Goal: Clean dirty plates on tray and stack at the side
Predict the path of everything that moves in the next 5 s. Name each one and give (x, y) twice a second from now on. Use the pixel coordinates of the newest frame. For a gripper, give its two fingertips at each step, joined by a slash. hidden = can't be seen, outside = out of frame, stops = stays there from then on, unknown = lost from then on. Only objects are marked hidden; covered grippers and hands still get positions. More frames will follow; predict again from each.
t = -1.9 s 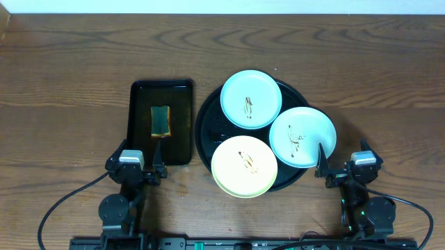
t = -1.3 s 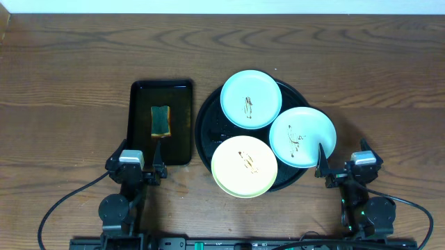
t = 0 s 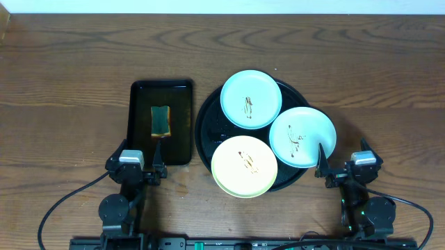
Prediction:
robot's left gripper: (126, 141)/(157, 141) (126, 141)/(157, 141) (126, 142)/(157, 142) (126, 144)/(156, 141) (127, 137)/(158, 133) (130, 115)/(160, 113) (132, 102)/(159, 98) (147, 116)/(168, 113) (148, 119)/(168, 117) (151, 119)/(168, 118) (154, 124)/(166, 123)
robot's right gripper: (321, 144)/(359, 140) (321, 144)/(359, 140) (322, 144)/(360, 141) (324, 141)/(362, 140) (318, 128)/(355, 130) (313, 124)/(348, 125) stops

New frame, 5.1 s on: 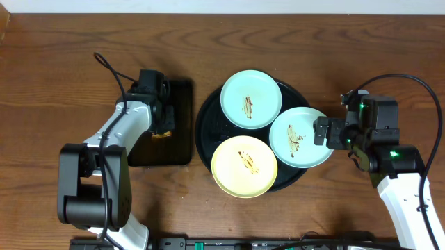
green and orange sponge: (161, 122) (161, 122) (160, 114) (160, 111) (160, 111) (160, 111) (160, 111) (158, 106) (154, 93) (153, 83) (164, 89)
robot's left gripper: (155, 124)/(165, 123) (159, 124)/(160, 124) (155, 112)/(157, 112) (155, 113)/(157, 113) (155, 113)/(157, 113) (155, 113)/(157, 113) (155, 114)/(157, 113) (155, 114)/(157, 113) (154, 101)/(155, 101) (148, 86)/(149, 85) (155, 112)/(156, 112)
robot's right gripper: (315, 123)/(350, 126) (316, 124)/(351, 127) (322, 129)/(346, 132) (327, 133)/(343, 136) (321, 132)/(333, 135) (321, 137)/(331, 139) (325, 139)/(327, 140) stops

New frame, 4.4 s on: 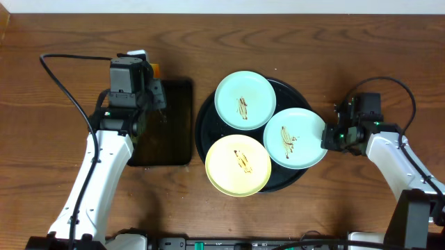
green and orange sponge: (151, 82) (162, 88) (173, 94) (196, 99) (261, 110) (293, 139) (296, 141) (288, 143) (297, 148) (280, 126) (275, 116)
robot's left gripper: (148, 84)/(149, 84) (153, 108)/(154, 108) (158, 107)/(159, 107) (195, 102)/(196, 102) (264, 114)/(265, 115) (292, 143)/(293, 143) (290, 138)/(291, 139) (287, 146)/(288, 146) (293, 146)/(294, 147) (272, 122)/(273, 122) (281, 107)/(282, 107)

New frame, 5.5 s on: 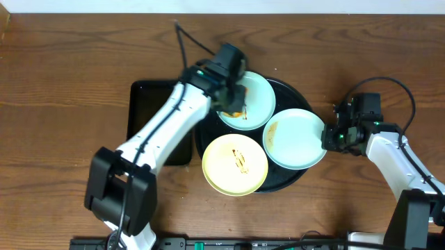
green and orange sponge: (236, 101) (188, 101) (159, 100) (159, 100) (159, 100) (159, 100) (159, 100) (159, 100) (181, 91) (206, 95) (230, 104)
light blue plate: (296, 139) (302, 131) (306, 122) (289, 115) (311, 113) (333, 112) (361, 116) (362, 122) stops
robot's left gripper: (230, 101)/(232, 101) (173, 99)/(175, 98) (153, 101)/(154, 101) (153, 101)/(154, 101) (153, 101)/(154, 101) (153, 102)/(154, 101) (153, 102)/(154, 101) (153, 102)/(154, 101) (175, 90)/(176, 90) (214, 85)/(215, 85) (236, 87)/(238, 87)
robot's right gripper: (324, 140)/(326, 140) (325, 141)/(325, 141) (341, 120)/(341, 120) (318, 105)/(318, 105) (316, 102)/(316, 102) (352, 106)/(352, 106) (399, 127)/(399, 127) (390, 131)/(396, 135) (327, 98)/(340, 100) (274, 97)/(284, 96) (274, 106)/(277, 106)

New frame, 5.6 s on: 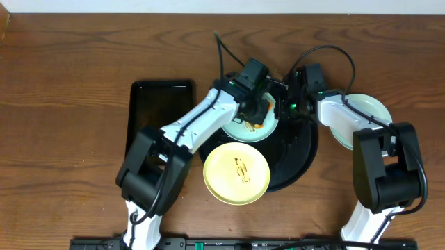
green and orange sponge: (259, 114) (257, 120) (243, 113) (222, 107) (200, 104) (178, 101) (165, 99) stops
light blue plate: (249, 114) (249, 113) (249, 113) (252, 111) (260, 106) (268, 102) (271, 96) (268, 91) (280, 86) (329, 87) (365, 103)
robot's left gripper: (255, 112)/(257, 113) (257, 126)/(258, 126) (233, 110)/(234, 110) (225, 101)/(226, 101) (195, 93)/(197, 93) (162, 99)/(163, 99) stops
robot's right gripper: (276, 110)/(276, 110) (276, 111)/(276, 111) (277, 114)/(277, 114) (277, 114)/(277, 114) (276, 115)/(277, 115) (283, 114)/(283, 114) (310, 88)/(310, 88) (287, 79)/(287, 79) (305, 80)/(305, 80) (372, 87)/(372, 87) (399, 116)/(399, 116)

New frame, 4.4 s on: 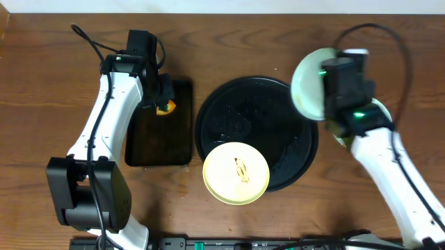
green and orange sponge: (165, 99) (165, 99) (165, 99) (165, 99) (165, 99) (166, 99) (168, 99) (178, 99) (226, 117) (252, 130) (261, 138)
light blue plate: (320, 84) (366, 101) (361, 110) (362, 124) stops
yellow plate: (236, 174) (236, 174) (236, 174) (236, 174) (237, 172) (239, 161) (241, 151) (245, 137) stops
robot's left gripper: (160, 99)/(161, 99) (160, 99)/(161, 99) (160, 99)/(161, 99) (160, 99)/(161, 99) (160, 99)/(161, 99) (160, 99)/(161, 99) (160, 99)/(161, 99) (175, 100)/(176, 100) (226, 115)/(228, 115) (251, 132)/(252, 132) (259, 138)/(261, 138)
robot's right gripper: (355, 83)/(355, 83) (401, 113)/(401, 113) (394, 117)/(399, 120) (350, 112)/(358, 116) (280, 148)/(292, 149) (263, 180)/(271, 180) (267, 158)/(267, 158) (275, 132)/(275, 132) (279, 134)/(279, 134) stops

